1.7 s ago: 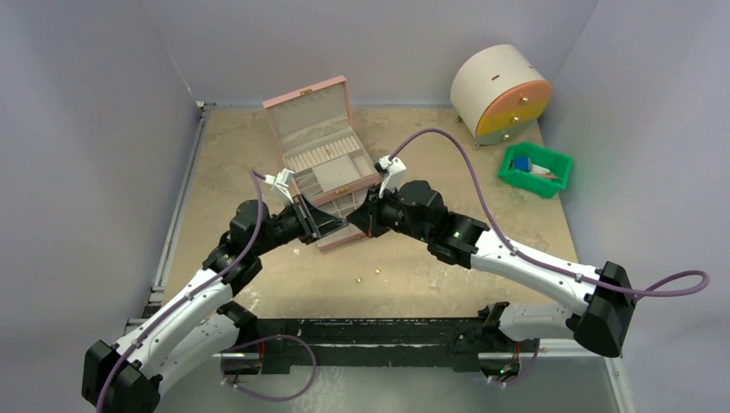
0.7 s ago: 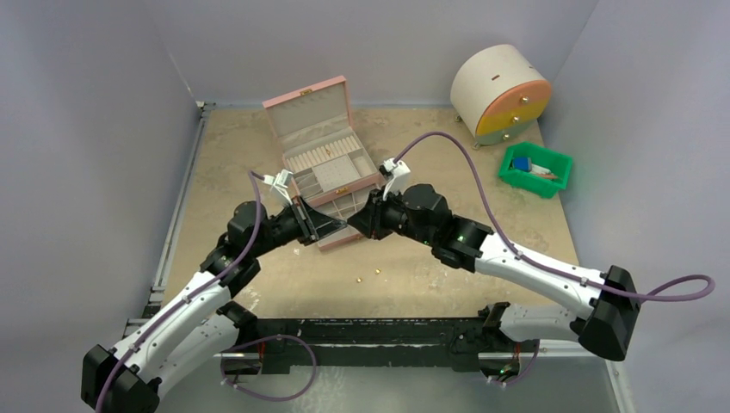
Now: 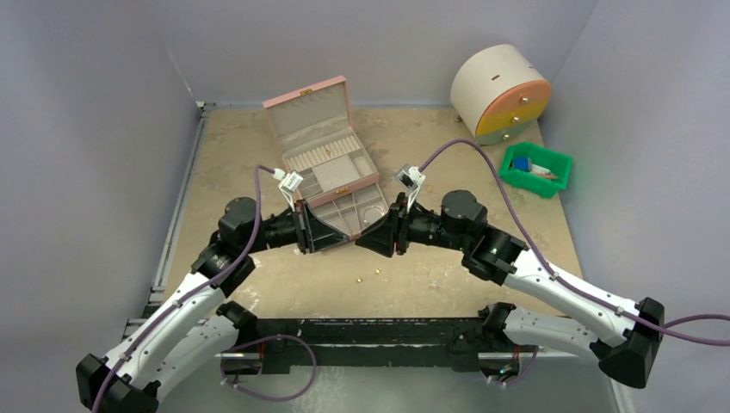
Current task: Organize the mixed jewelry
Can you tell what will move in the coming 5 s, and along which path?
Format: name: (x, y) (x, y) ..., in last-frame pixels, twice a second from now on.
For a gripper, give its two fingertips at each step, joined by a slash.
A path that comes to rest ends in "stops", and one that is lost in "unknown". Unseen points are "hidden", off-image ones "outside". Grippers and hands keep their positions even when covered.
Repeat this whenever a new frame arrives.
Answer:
robot's left gripper: (348, 236)/(348, 236) (346, 247)/(346, 248) (345, 248)/(345, 249) (345, 248)/(345, 249) (345, 248)/(345, 249) (345, 248)/(345, 248) (337, 232)/(345, 240) (305, 216)/(325, 223) (265, 209)/(290, 209) (253, 208)/(280, 206) (249, 208)/(275, 204)
robot's right gripper: (356, 239)/(361, 232) (359, 246)/(359, 238) (351, 244)/(351, 238) (348, 247)/(348, 242) (347, 247)/(347, 244) (347, 245)/(347, 245) (348, 233)/(348, 233) (354, 188)/(354, 188) (339, 161)/(339, 161) (329, 153)/(329, 153) (330, 153)/(330, 153)

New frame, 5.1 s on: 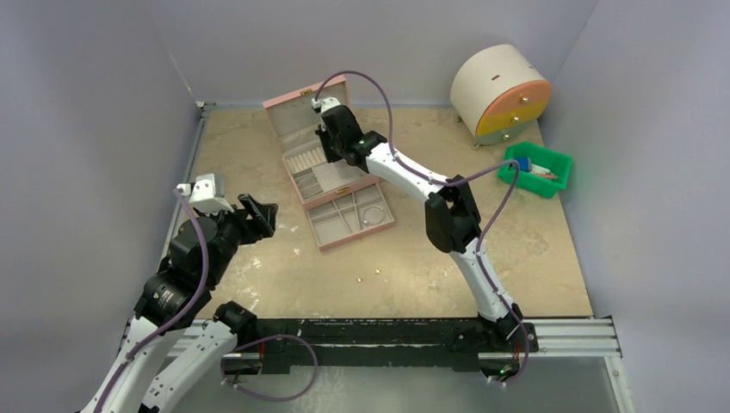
robot's right gripper: (328, 151)/(328, 151) (324, 153)/(324, 153) (322, 151)/(322, 151) (321, 153)/(321, 153) (320, 155)/(320, 155) (318, 154)/(321, 153) (322, 151)/(330, 148) (350, 150)/(360, 147) (410, 172)/(421, 171) (429, 186)/(439, 186) (430, 183)/(437, 183)

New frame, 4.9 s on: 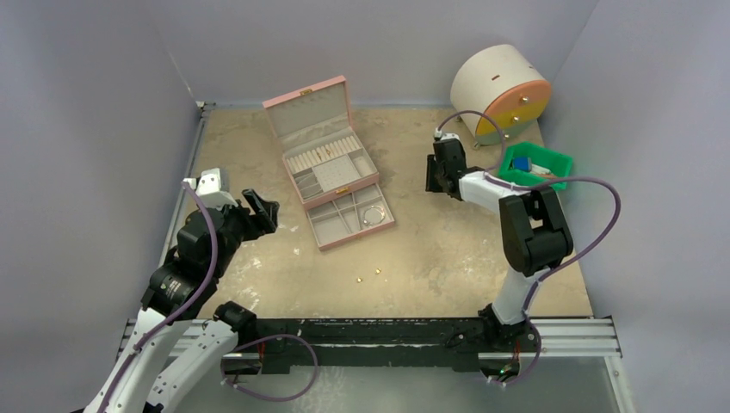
robot's right gripper: (429, 184)/(438, 184) (431, 182)/(437, 182) (430, 184)/(435, 184) (430, 182)/(433, 182) (431, 180)/(431, 180) (432, 193)/(432, 193) (419, 203)/(419, 203) (422, 205)/(428, 205) (430, 203)/(436, 203) (428, 202)/(433, 202) (428, 199)/(429, 199)

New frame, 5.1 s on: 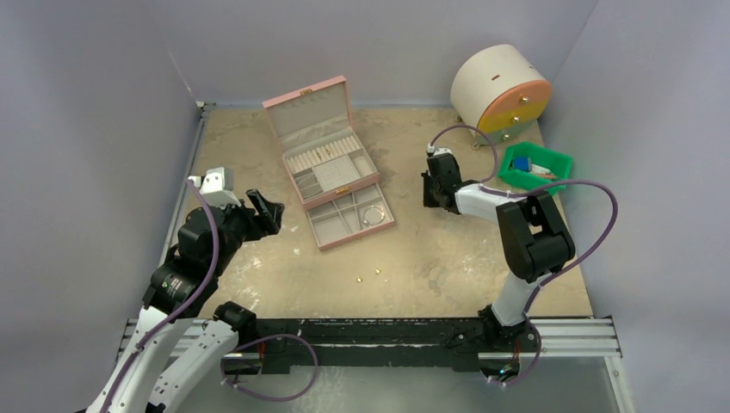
robot's left gripper: (255, 208)/(282, 204) (255, 208)/(282, 205) (270, 211)/(295, 209) (302, 220)/(321, 221) (322, 227)/(333, 226) (327, 227)/(335, 226) (329, 227)/(333, 226) (332, 227)/(332, 227) (331, 227)/(332, 227) (333, 224)/(334, 224) (334, 232)/(334, 232)
robot's right gripper: (429, 199)/(429, 199) (430, 200)/(430, 200) (405, 197)/(405, 197) (367, 210)/(367, 210) (345, 222)/(345, 222) (338, 225)/(338, 225) (334, 226)/(334, 226) (334, 225)/(334, 225) (335, 230)/(341, 222) (340, 244)/(347, 232) (339, 247)/(343, 234)

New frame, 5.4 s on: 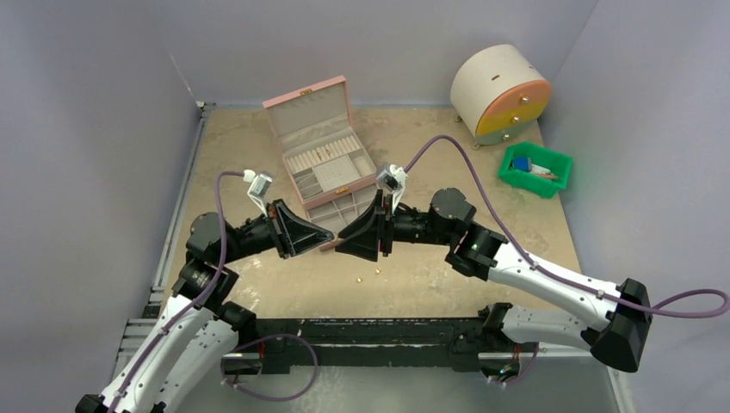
small gold ring: (334, 237) (333, 239) (332, 240) (333, 239) (332, 206) hidden hidden hidden hidden hidden hidden
robot's left gripper: (333, 233)/(333, 233) (331, 235)/(331, 236) (331, 236)/(331, 236) (330, 236)/(331, 237) (293, 214)/(310, 218) (271, 210)/(296, 211) (259, 209)/(285, 208) stops
robot's right gripper: (335, 247)/(338, 236) (335, 245)/(339, 235) (332, 242)/(333, 239) (333, 240)/(333, 240) (335, 204)/(335, 204) (335, 162)/(335, 162) (343, 147)/(343, 147) (342, 143)/(342, 143) (339, 146)/(339, 146) stops

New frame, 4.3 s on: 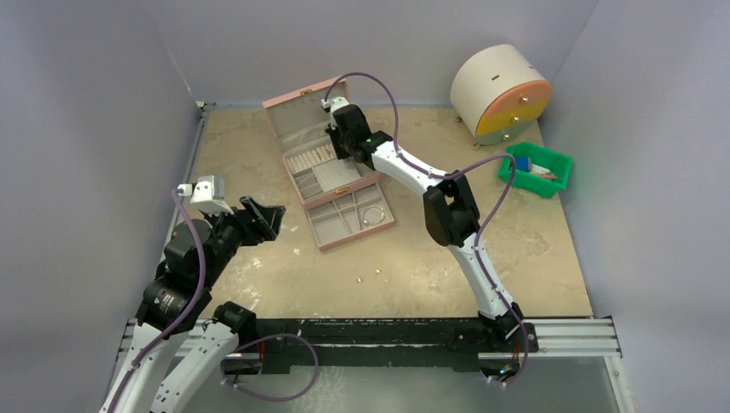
robot's right gripper: (339, 147)/(339, 147) (337, 148)/(337, 148) (336, 148)/(338, 147) (338, 142)/(344, 139) (356, 152)/(363, 149) (371, 214)/(376, 212) (370, 260)/(377, 258) (371, 271)/(379, 270) stops

